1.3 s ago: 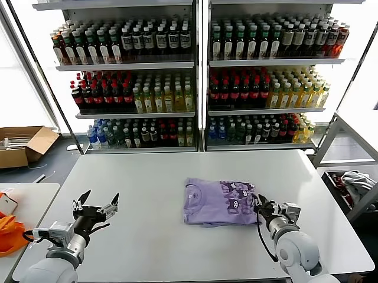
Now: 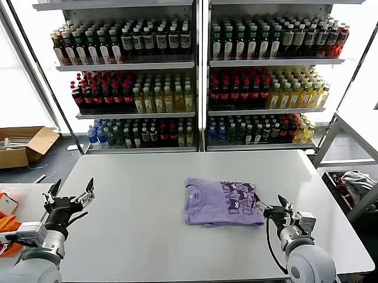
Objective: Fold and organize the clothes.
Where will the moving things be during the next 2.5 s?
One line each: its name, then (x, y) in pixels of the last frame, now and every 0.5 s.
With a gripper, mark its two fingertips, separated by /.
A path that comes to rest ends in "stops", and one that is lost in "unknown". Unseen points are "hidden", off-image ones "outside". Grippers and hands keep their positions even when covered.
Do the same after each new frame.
robot's left gripper: (61, 179)/(92, 178) (63, 178)/(95, 177) (64, 178)/(95, 177) (64, 177)/(96, 175) (55, 171)/(88, 169) (60, 171)/(92, 169)
robot's right gripper: (277, 198)/(253, 196) (285, 205)/(261, 209) (280, 211)/(257, 218) (289, 194)/(264, 200) (326, 177)/(295, 178) (332, 175)/(301, 174)

